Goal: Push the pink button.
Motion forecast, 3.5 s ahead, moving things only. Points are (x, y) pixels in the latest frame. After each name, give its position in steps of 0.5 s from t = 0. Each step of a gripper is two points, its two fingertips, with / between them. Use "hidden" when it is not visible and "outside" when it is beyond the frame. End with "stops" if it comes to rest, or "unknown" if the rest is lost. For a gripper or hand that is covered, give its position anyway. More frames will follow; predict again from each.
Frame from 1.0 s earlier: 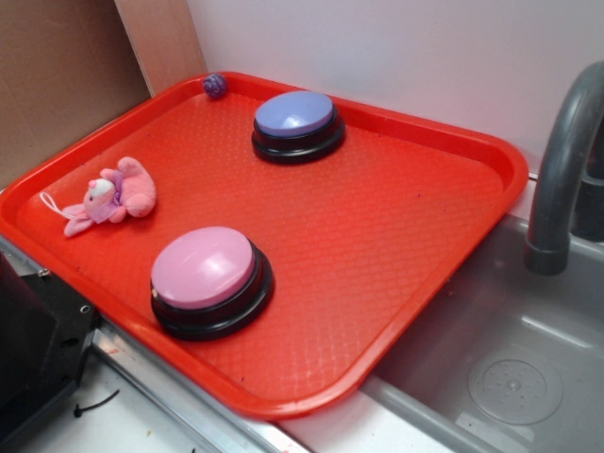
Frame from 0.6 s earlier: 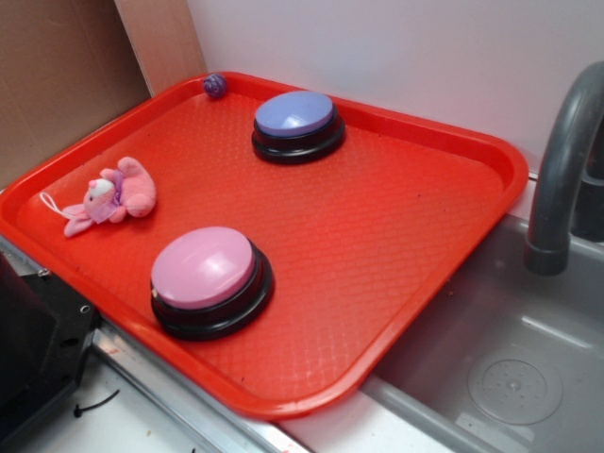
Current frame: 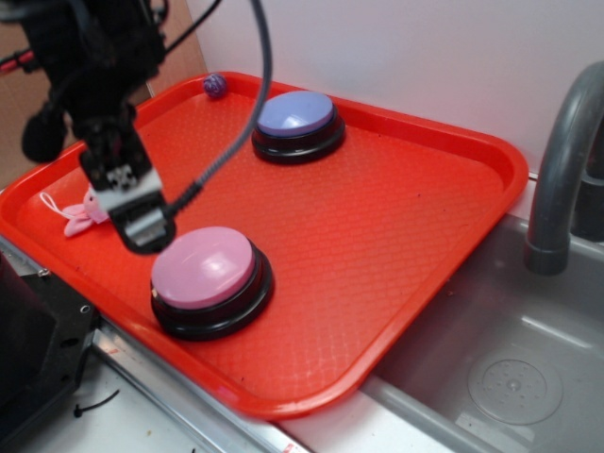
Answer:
black robot gripper: (153, 249)/(145, 238) (191, 292)/(182, 280) (201, 290)/(192, 279) (211, 288)/(201, 278) (217, 259)/(206, 249) (206, 225)/(195, 216) (195, 198)/(184, 190) (187, 176)/(176, 169)

